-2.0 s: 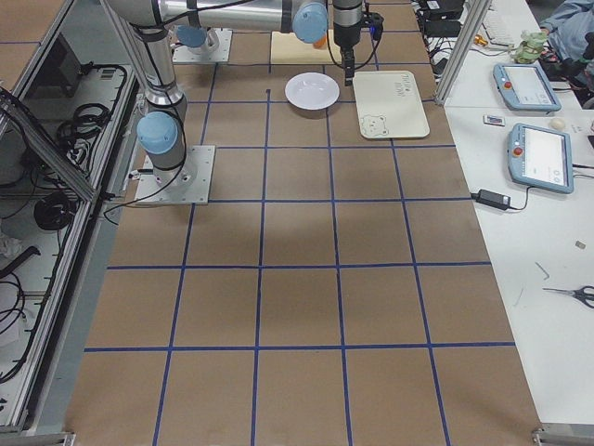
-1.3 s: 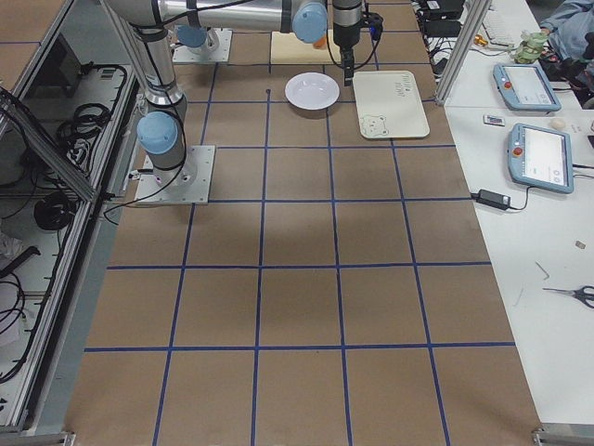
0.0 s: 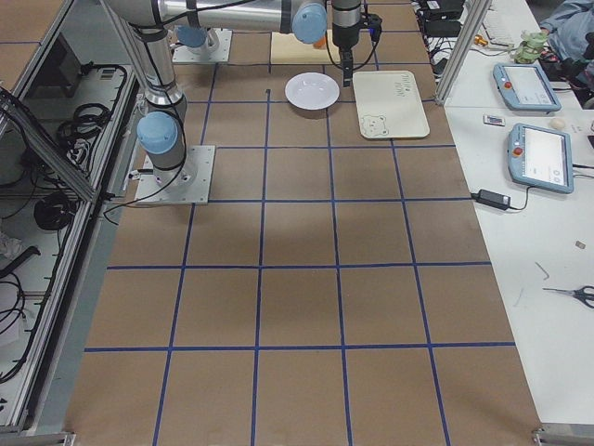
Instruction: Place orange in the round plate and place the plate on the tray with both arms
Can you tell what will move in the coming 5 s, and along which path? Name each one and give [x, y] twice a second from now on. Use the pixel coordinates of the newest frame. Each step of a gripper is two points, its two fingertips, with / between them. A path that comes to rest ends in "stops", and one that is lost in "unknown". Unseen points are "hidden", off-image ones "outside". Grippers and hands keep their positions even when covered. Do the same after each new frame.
orange: [317, 39] [317, 39] [317, 39] [317, 39] [317, 39] [317, 39] [317, 39] [317, 39] [318, 40] [325, 47] [328, 56]
robot's left gripper: outside outside outside outside [320, 3]/[325, 14] [322, 17]/[324, 27] [323, 29]/[323, 38] [322, 32]/[322, 41] [324, 31]/[325, 38] [336, 32]/[340, 39] [327, 55]/[335, 60]

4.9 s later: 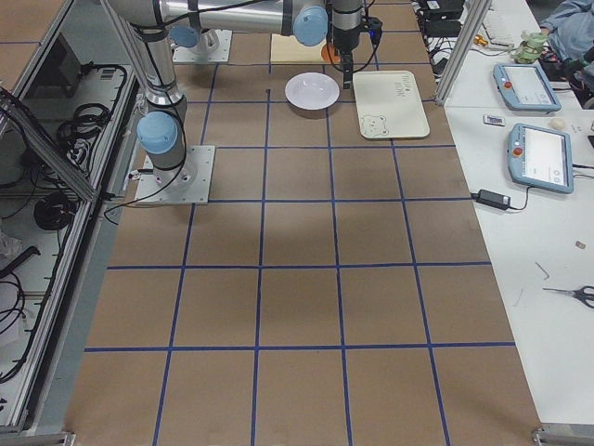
orange: [330, 53] [319, 69] [319, 77] [320, 84] [321, 90] hidden hidden hidden hidden hidden hidden
robot's left gripper: [330, 50]/[338, 55] [317, 67]/[325, 74] [314, 69]/[324, 77] [324, 51]/[334, 59] [332, 6]/[341, 17] outside outside outside outside stops
robot's right gripper: [344, 72]/[346, 89] [344, 72]/[346, 89] [345, 74]/[347, 92] [345, 74]/[346, 92] [334, 74]/[334, 95] [320, 91]/[317, 113] [316, 99]/[311, 119] [313, 97]/[308, 117] [312, 97]/[306, 116] [309, 99]/[306, 115] [309, 103]/[307, 111]

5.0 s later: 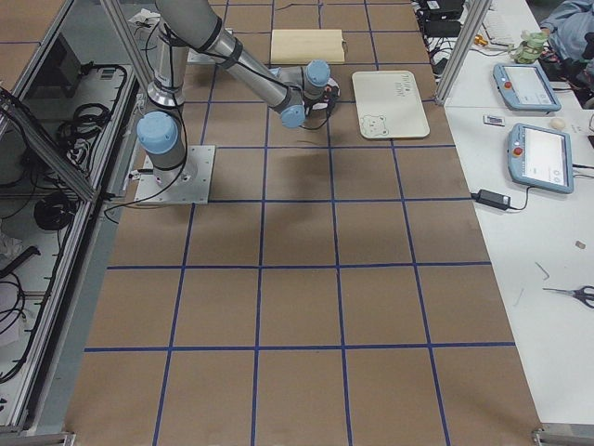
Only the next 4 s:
orange: hidden hidden [354, 82] [381, 82] hidden hidden [393, 96] stops
white round plate: [312, 91] [325, 87] [344, 84] [374, 86] [384, 97] stops
robot's right gripper: [309, 104]/[307, 110] [316, 103]/[316, 105] [339, 94]/[338, 95] [373, 98]/[373, 100] [379, 109]/[379, 111] [390, 108]/[387, 118] [399, 84]/[397, 105] [360, 62]/[363, 80] [347, 61]/[351, 79]

